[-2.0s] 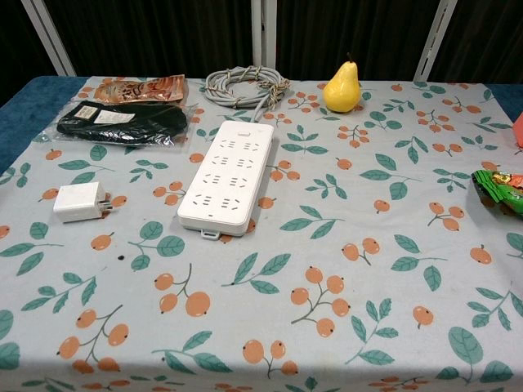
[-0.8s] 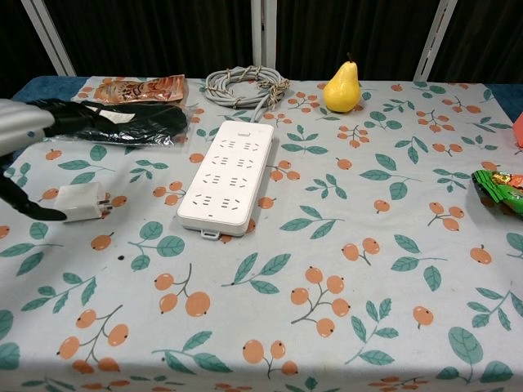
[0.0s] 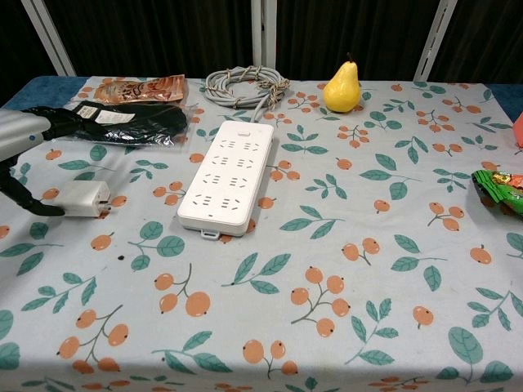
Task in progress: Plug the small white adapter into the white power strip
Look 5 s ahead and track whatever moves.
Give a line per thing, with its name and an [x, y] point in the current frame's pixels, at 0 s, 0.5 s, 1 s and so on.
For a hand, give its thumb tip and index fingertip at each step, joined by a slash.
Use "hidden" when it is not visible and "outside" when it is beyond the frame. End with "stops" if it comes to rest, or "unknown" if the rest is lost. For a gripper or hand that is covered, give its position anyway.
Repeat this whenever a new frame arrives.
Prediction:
small white adapter: [83, 198] [92, 190] [92, 190] [92, 190] [95, 186] [100, 177] [100, 177] [100, 177] [99, 175] [95, 170] [97, 169]
five-fingered robot hand: [64, 212]/[106, 132] [72, 198]/[111, 123] [65, 221]/[98, 170] [64, 225]/[96, 174] [70, 223]/[101, 171] [86, 216]/[113, 161] [83, 195]/[110, 145] [82, 195]/[96, 158] [94, 185]/[102, 159] [93, 180]/[101, 159] [94, 182]/[107, 159]

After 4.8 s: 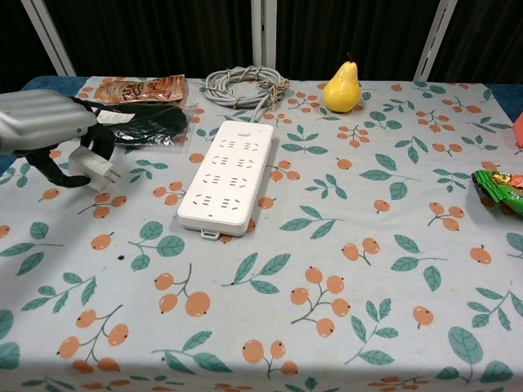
small white adapter: [92, 168] [103, 171] [108, 171] [108, 171] [108, 171] [108, 171] [156, 140] [205, 112] [224, 115] [221, 120] [220, 124]
five-fingered robot hand: [89, 180]/[103, 160] [101, 185]/[112, 157] [102, 185]/[114, 154] [97, 171]/[108, 146] [104, 181]/[109, 153] [106, 177]/[107, 155] [155, 145]/[158, 122] [206, 116]/[210, 93] [225, 119]/[228, 96] [223, 123]/[226, 101] [223, 127]/[225, 105]

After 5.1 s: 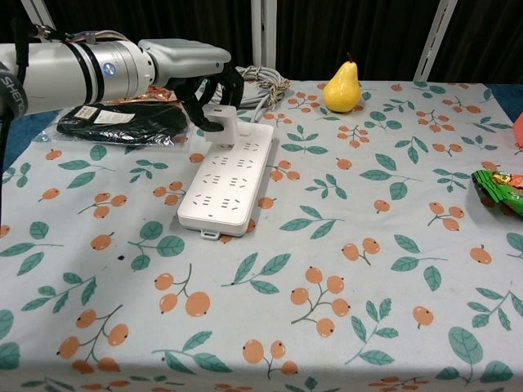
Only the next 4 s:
five-fingered robot hand: [223, 128]/[226, 105] [227, 132]/[230, 109] [225, 136]/[227, 111] [224, 138]/[226, 113] [225, 139]/[227, 114] [223, 136]/[227, 112] [178, 106]/[188, 80] [117, 68]/[131, 37] outside

